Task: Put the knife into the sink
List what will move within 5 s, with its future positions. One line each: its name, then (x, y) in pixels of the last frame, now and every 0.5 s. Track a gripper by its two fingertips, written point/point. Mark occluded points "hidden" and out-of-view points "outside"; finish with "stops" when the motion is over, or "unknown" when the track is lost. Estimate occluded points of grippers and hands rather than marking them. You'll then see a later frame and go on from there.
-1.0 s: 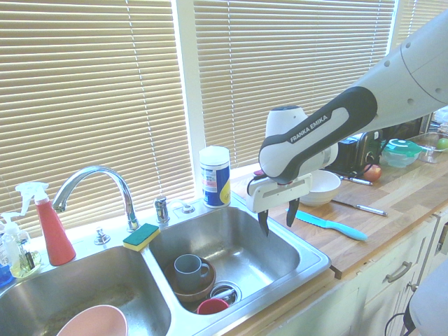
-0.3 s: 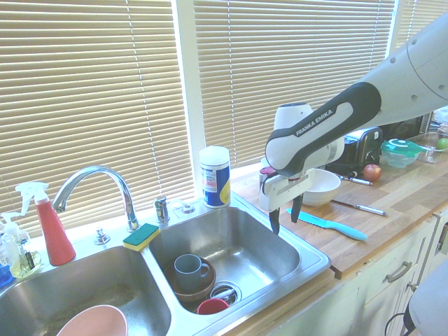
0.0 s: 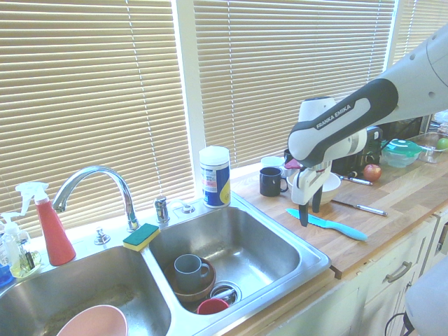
blue plastic knife: (327, 224) (327, 224) (327, 224) (327, 224) (326, 225) (326, 227) (324, 224) (315, 206) (307, 188) (259, 207) (239, 239)
robot gripper: (305, 226)/(316, 212) (329, 229)/(336, 215) (333, 236)/(340, 221) (332, 236)/(338, 222) (332, 236)/(337, 224) (333, 234)/(336, 227) (331, 231)/(335, 224) (321, 212)/(326, 206) (311, 193)/(317, 187) (261, 212)/(269, 207) (238, 243)/(246, 239)

